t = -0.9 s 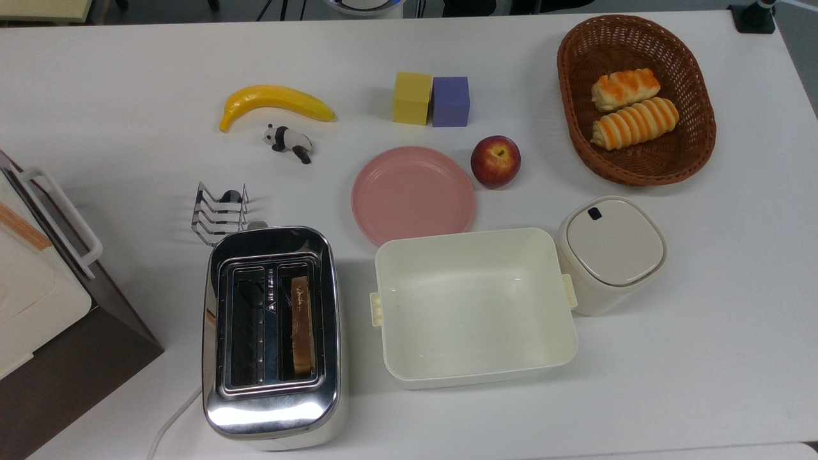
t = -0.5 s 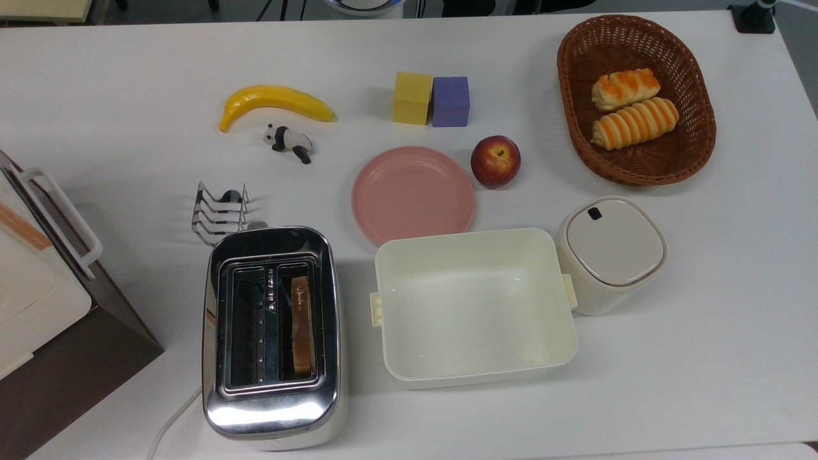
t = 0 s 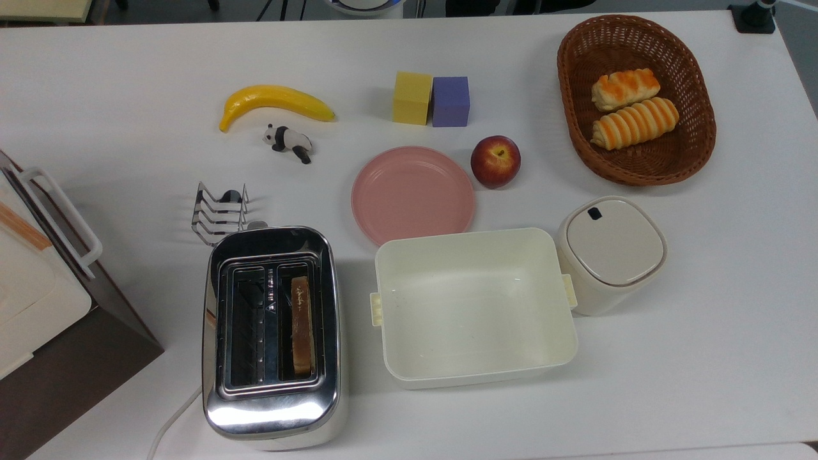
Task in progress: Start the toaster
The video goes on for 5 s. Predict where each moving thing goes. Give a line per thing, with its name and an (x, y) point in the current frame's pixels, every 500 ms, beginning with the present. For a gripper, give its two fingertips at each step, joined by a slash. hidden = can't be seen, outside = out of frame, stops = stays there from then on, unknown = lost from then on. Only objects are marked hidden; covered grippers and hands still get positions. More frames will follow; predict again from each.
gripper: outside/(330, 2) (294, 27)/(295, 27) (284, 127)/(284, 128) (259, 199)/(259, 199) (253, 227)/(254, 227) (254, 231)/(254, 231) (257, 247)/(258, 247) (259, 251)/(260, 251) (260, 251)/(260, 251) (233, 204)/(233, 204) (263, 58)/(264, 58)

